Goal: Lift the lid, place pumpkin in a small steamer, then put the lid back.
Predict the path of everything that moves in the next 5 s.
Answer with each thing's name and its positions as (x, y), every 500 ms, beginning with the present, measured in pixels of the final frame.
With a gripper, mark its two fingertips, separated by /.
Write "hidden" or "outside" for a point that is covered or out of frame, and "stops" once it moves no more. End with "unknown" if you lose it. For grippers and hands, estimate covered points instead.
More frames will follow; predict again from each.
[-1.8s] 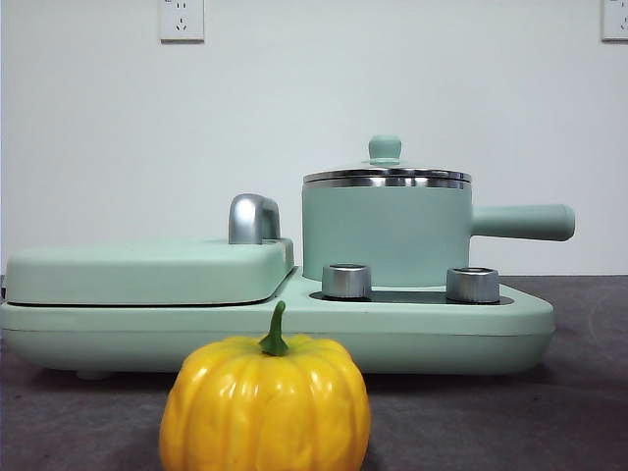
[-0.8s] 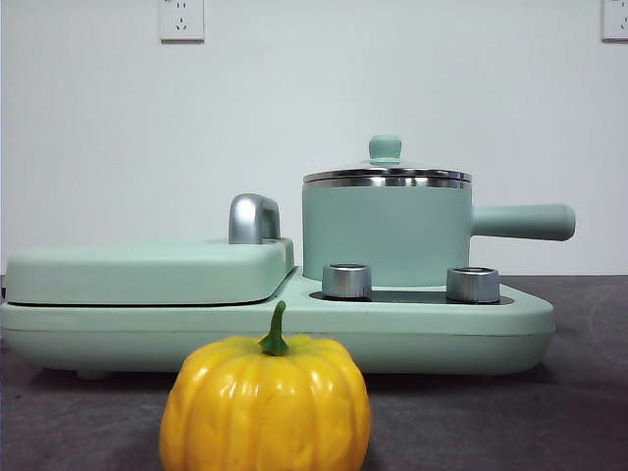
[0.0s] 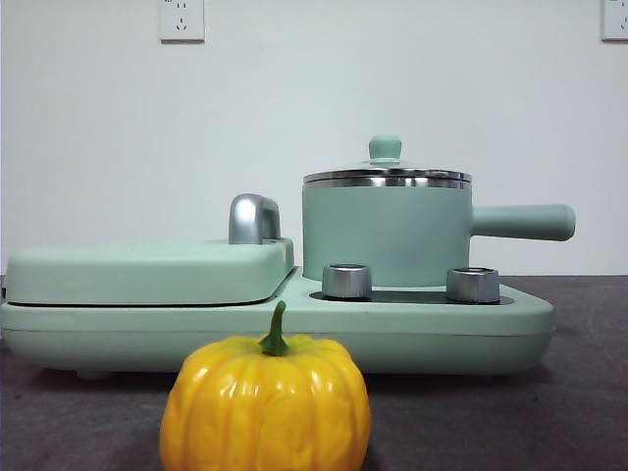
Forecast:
left gripper: outside outside outside (38, 30)/(44, 23) (67, 20)/(86, 14) (130, 16)/(148, 7) (236, 64)/(259, 53) (318, 79)/(345, 67) (363, 93)/(392, 82) (368, 131)/(405, 123) (379, 154)/(412, 150)
right gripper: outside outside outside (596, 72)/(623, 67) (569, 70)/(603, 66) (558, 58)/(593, 53) (558, 55)/(594, 52) (555, 51)/(593, 50) stops

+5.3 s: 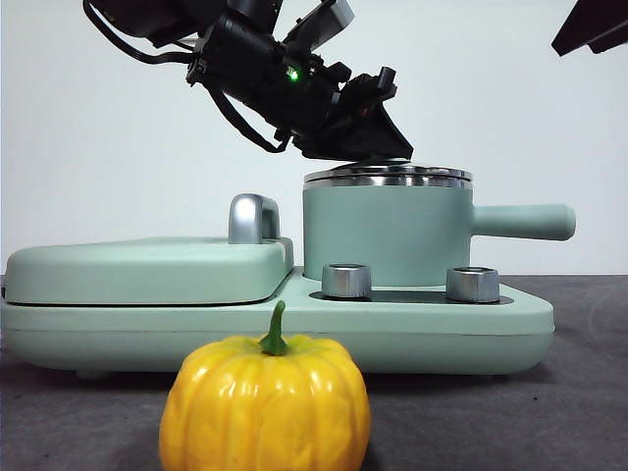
glass lid with green knob: (388, 165) (388, 165) (365, 136) (328, 90) (258, 57) (145, 75) (83, 57) (66, 58) (59, 58) stops
yellow pumpkin: (265, 410) (265, 410) (265, 410) (265, 410) (265, 410) (265, 410) (265, 410) (265, 410) (265, 410) (263, 411) (247, 413)
left gripper: (389, 157)/(411, 154) (394, 157)/(411, 154) (372, 123)/(388, 119) (336, 71)/(353, 64) (271, 33)/(289, 28) (170, 52)/(186, 46) (111, 36)/(126, 32) (95, 39)/(110, 34) (88, 41)/(103, 36) stops
right gripper: (555, 51)/(593, 50) (555, 51)/(593, 50) (555, 51)/(593, 50) (555, 51)/(593, 50) (551, 50)/(589, 49) (527, 54)/(557, 60) (445, 87)/(461, 108) (347, 161)/(369, 176) (278, 267)/(326, 251) (243, 356)/(315, 322) (212, 404)/(296, 365)

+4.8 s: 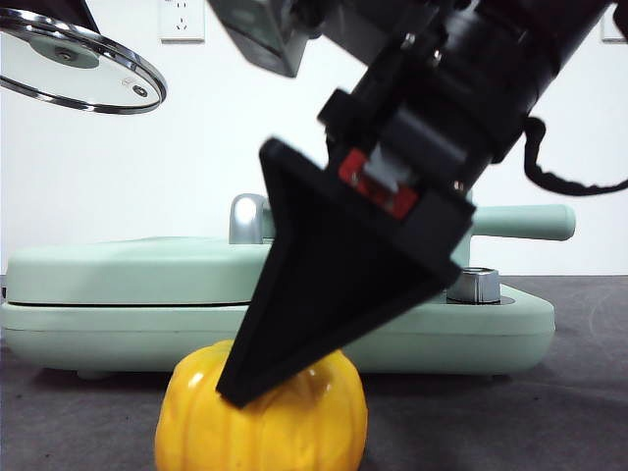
yellow pumpkin: (261, 413) (231, 413) (245, 410) (323, 310) (423, 148) (489, 71) (464, 53) (401, 99) (369, 157) hidden hidden
right gripper: (228, 397)/(309, 358) (195, 413)/(280, 374) (221, 465)/(297, 412) (292, 318)/(371, 294) (377, 130)/(476, 158) (444, 51)/(536, 81) (426, 42)/(504, 63) (370, 98)/(435, 106) (340, 159)/(401, 159) (334, 212)/(393, 215) (334, 234)/(387, 237)

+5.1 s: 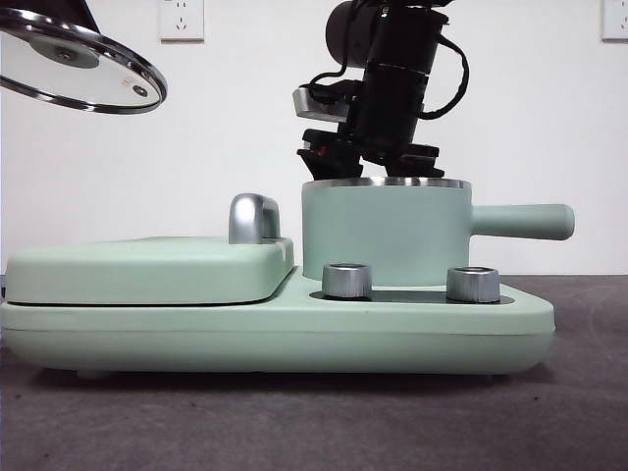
glass lid with green knob: (56, 59) (56, 59) (56, 59) (69, 56) (109, 27) (202, 34) (299, 76) (351, 106) (383, 132) (391, 150) (390, 156)
left gripper: (85, 41)/(100, 36) (85, 41)/(100, 36) (85, 41)/(100, 36) (97, 36)/(112, 31) (134, 4)/(149, 0) (216, 10)/(233, 5) (312, 55)/(329, 50) (360, 90)/(377, 83) (390, 120)/(407, 114) (398, 140)/(414, 134) (397, 146)/(413, 142)
right gripper: (335, 235)/(387, 239) (337, 175)/(383, 178) (352, 104)/(397, 110) (400, 80)/(450, 88) (489, 80)/(545, 86) (560, 12)/(622, 25) outside outside outside outside outside

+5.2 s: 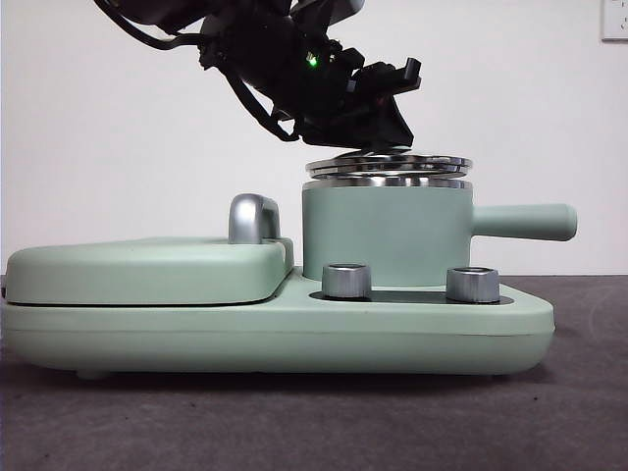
left gripper: (396, 146)/(412, 142) (394, 147)/(410, 144) (394, 154)/(409, 151) (394, 157)/(410, 154) (388, 160)/(411, 155) (362, 129)/(394, 120) (291, 83)/(328, 66) (177, 82)/(216, 59) (105, 101)/(130, 84) (89, 100)/(101, 90) (75, 91)/(84, 82)
right gripper: outside outside outside outside outside outside (521, 50)/(575, 76) (479, 62)/(532, 87) (456, 76)/(486, 91) (462, 78)/(475, 85) (461, 76)/(471, 81)

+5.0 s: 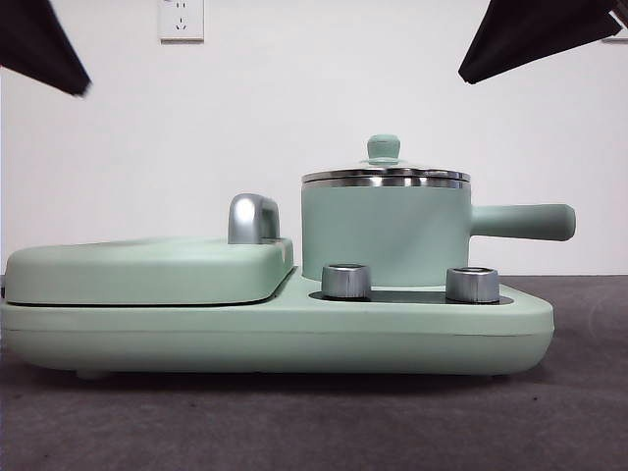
right gripper: (461, 76)/(471, 81) (461, 76)/(471, 81) (461, 76)/(471, 81) (461, 76)/(471, 81) (461, 76)/(471, 81) (493, 70)/(502, 77) (551, 61)/(558, 68) outside outside outside outside

